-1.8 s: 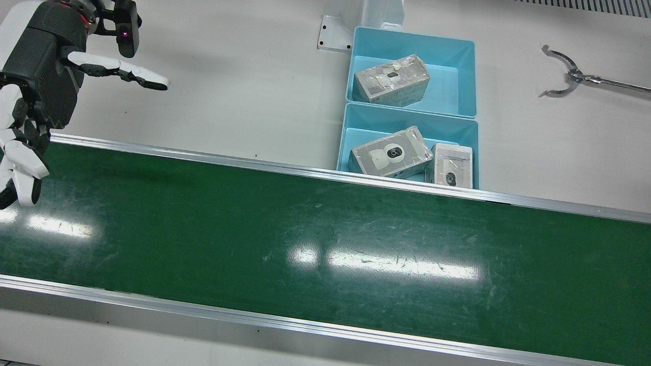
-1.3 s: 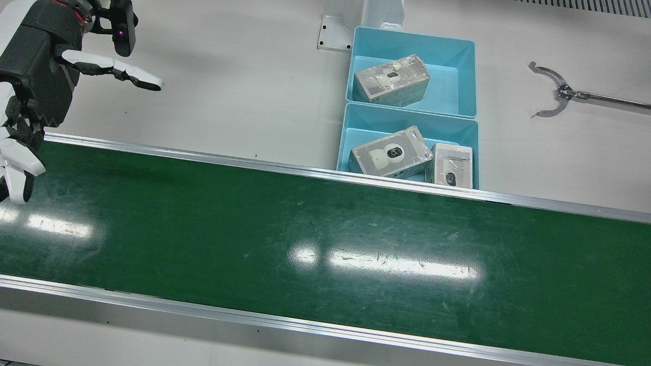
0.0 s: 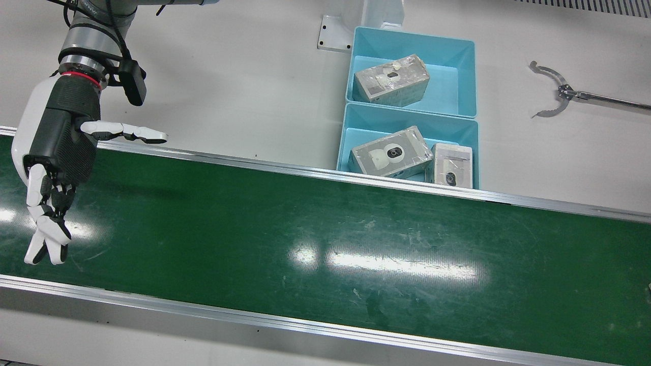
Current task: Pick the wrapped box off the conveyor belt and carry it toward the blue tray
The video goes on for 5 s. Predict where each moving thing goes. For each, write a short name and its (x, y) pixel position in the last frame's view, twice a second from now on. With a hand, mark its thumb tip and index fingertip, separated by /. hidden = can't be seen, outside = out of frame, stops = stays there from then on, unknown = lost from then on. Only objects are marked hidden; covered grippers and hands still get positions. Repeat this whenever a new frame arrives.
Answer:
large white plastic-wrapped box: hidden hidden (646, 297) (625, 291) (604, 286) (587, 282) (571, 279) (545, 275) (493, 268) (454, 262) (415, 257)
white and black five-fingered robot hand: (165, 138)/(68, 241) (173, 135)/(91, 234) (180, 131)/(114, 227) (182, 135)/(110, 235) (184, 138)/(107, 243) (184, 139)/(107, 246) (185, 139)/(108, 246) (184, 134)/(107, 247) (180, 119)/(102, 251) (182, 123)/(106, 249) (185, 126)/(110, 247)

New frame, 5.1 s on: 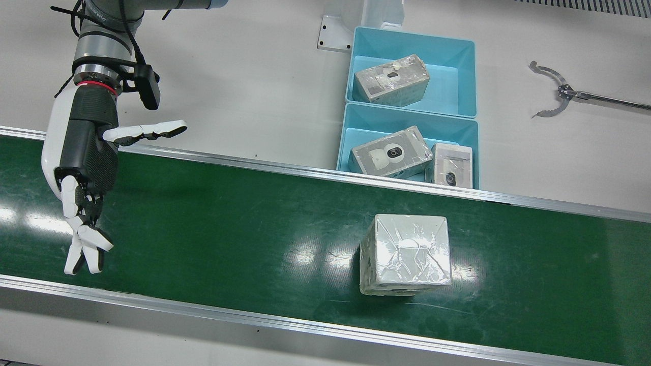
large white plastic-wrapped box: (405, 255) (365, 250) (330, 245) (295, 241) (261, 237) (242, 233) (222, 229) (202, 224) (182, 220) (201, 189) (229, 157)
white and black five-fingered robot hand: (185, 127)/(111, 246) (185, 127)/(112, 246) (189, 139)/(116, 252) (193, 154)/(121, 260) (198, 168)/(126, 268) (205, 168)/(133, 274) (212, 173)/(147, 274) (219, 179)/(161, 274) (225, 185)/(176, 274) (242, 151)/(213, 235) (264, 114)/(255, 194)

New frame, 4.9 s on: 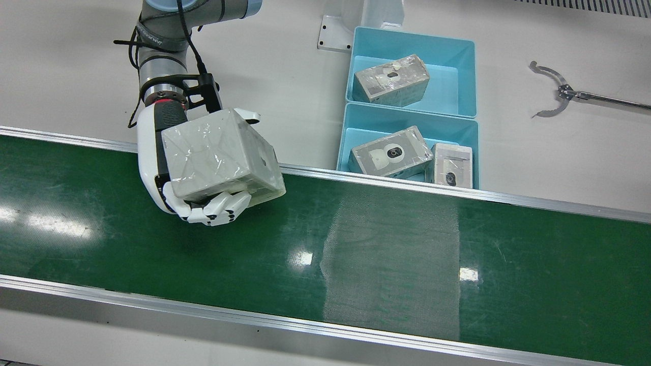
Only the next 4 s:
large white plastic-wrapped box: (222, 161) (278, 131) (331, 104) (375, 81) (397, 72) (405, 72) (428, 88) (461, 111) (484, 127)
white and black five-fingered robot hand: (257, 118)/(247, 198) (307, 89)/(303, 168) (351, 65)/(354, 139) (380, 55)/(392, 116) (390, 47)/(413, 106) (392, 46)/(422, 104) (392, 54)/(416, 113) (394, 65)/(405, 126) (395, 72)/(398, 135)

